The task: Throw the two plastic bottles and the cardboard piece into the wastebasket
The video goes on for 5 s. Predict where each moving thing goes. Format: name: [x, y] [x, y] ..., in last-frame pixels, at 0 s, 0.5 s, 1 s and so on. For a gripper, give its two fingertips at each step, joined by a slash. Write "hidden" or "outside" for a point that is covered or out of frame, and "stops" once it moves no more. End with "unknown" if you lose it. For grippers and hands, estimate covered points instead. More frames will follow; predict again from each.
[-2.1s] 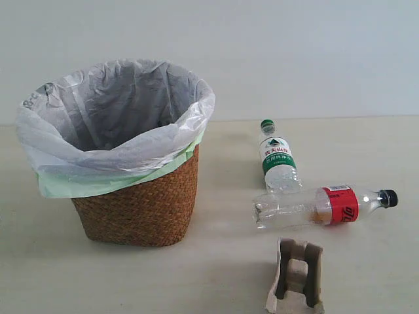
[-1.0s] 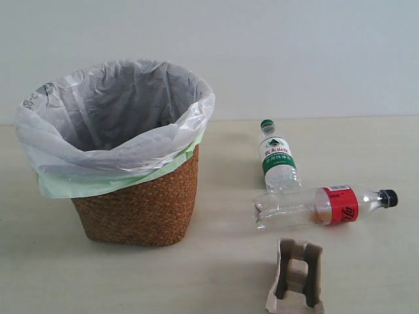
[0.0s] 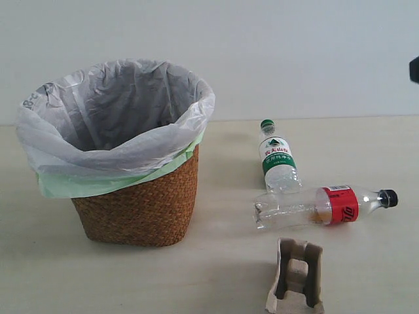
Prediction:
clear bottle with red label: [324, 207] [324, 207] [324, 207] [324, 207] [347, 196] [384, 178] [345, 111] [283, 40] [298, 31] [374, 58] [370, 38]
brown cardboard piece: [297, 279] [297, 279] [297, 279] [297, 279] [292, 281] [283, 284] stops
robot's right gripper: [416, 69]/outside [377, 215]/[395, 155] [343, 231]/[340, 170] [320, 227]/[317, 168] [319, 240]/[311, 183] [402, 217]/[395, 182] [375, 107]/[376, 65] [213, 51]/outside [297, 41]/outside [387, 84]/[394, 36] [184, 40]/outside

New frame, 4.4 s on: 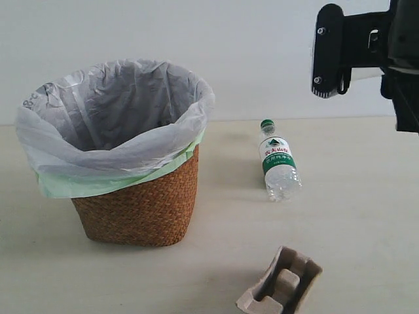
clear bottle with red label: [375, 61] [371, 42] [367, 23] [363, 3] [175, 16] [131, 82] hidden hidden hidden hidden hidden
clear bottle with green label: [278, 162] [278, 162] [278, 162] [278, 162] [278, 162] [278, 162] [278, 162] [278, 162] [278, 162] [278, 162] [289, 113]
robot's right gripper: [404, 76]/[409, 27] [208, 61]/[232, 20] [221, 83]/[236, 38] outside [142, 12]/outside [123, 40]/outside [276, 66]/[326, 48] [259, 136]/[297, 128] [266, 154]/[306, 148] [261, 167]/[292, 163] [269, 140]/[297, 134]

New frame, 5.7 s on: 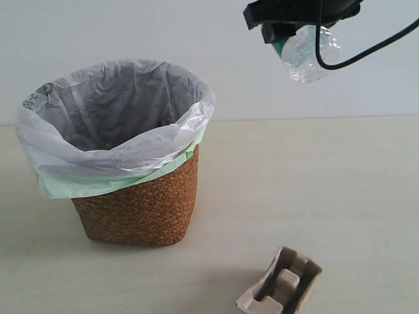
clear bottle with green label: [297, 34] [242, 25] [264, 18] [163, 24] [137, 3] [170, 0] [231, 27] [275, 46] [231, 37] [150, 41] [128, 91]
robot's right gripper: [268, 35]/[306, 22] [204, 77]/[205, 27] [333, 30]/outside outside [258, 54]/[251, 2] [265, 47]/outside [163, 20]/outside [349, 4]/outside outside [160, 23]/outside [239, 106]/[297, 45]

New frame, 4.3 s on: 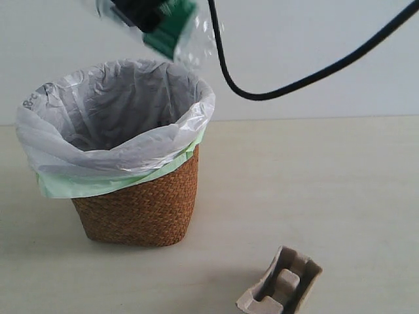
clear bottle with green label: [159, 21] [137, 71] [115, 121] [106, 141] stops
brown cardboard piece: [282, 285] [282, 285] [282, 285] [282, 284] [283, 283] [282, 274] [277, 260] [289, 210] [325, 107] [224, 36] [136, 13]
robot's right gripper: outside [207, 60]/outside [258, 190]/[314, 138] [274, 298]/[326, 245] outside/[307, 268] outside/[285, 255] [271, 311]/[290, 274] [254, 231]/[277, 197] [331, 64]/[374, 27] [183, 79]/[227, 69] [101, 3]/[155, 6]

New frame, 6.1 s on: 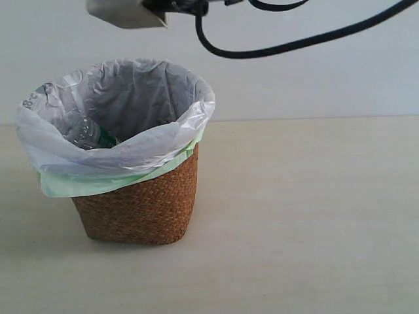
brown cardboard piece: [127, 10] [293, 56] [255, 67] hidden hidden hidden hidden hidden hidden hidden hidden
robot's right gripper: outside [265, 61]/[308, 36] [198, 64]/[243, 57] outside/[170, 21] [233, 72]/[235, 72] [334, 32]/[335, 31] outside outside outside outside outside

